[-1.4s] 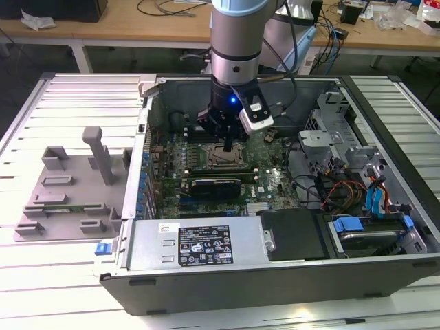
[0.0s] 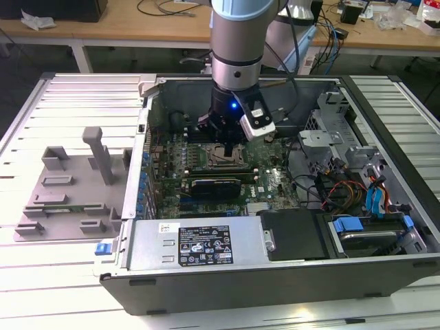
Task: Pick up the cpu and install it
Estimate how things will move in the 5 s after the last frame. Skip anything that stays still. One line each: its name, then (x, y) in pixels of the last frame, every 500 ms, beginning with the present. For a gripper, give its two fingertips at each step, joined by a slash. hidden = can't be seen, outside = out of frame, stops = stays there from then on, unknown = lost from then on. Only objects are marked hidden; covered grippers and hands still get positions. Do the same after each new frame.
gripper: (229, 155)/(228, 155) (229, 158)/(229, 158) (229, 160)/(229, 160) (229, 160)/(228, 160) (223, 161)/(223, 161) (222, 163)/(222, 163) (222, 163)/(221, 163) (221, 164)/(221, 164) (221, 165)/(220, 165) (219, 167)/(219, 167) (215, 167)/(215, 167)

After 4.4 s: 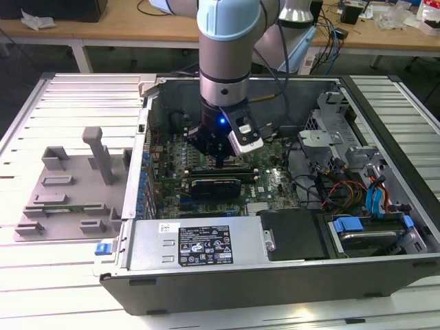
gripper: (220, 166)/(220, 166) (216, 167)/(215, 167) (210, 167)/(210, 167) (209, 165)/(209, 165) (211, 168)/(210, 168) (211, 168)/(210, 168) (210, 167)/(210, 167) (208, 167)/(208, 167) (206, 166)/(206, 166) (204, 166)/(204, 166) (205, 162)/(205, 162)

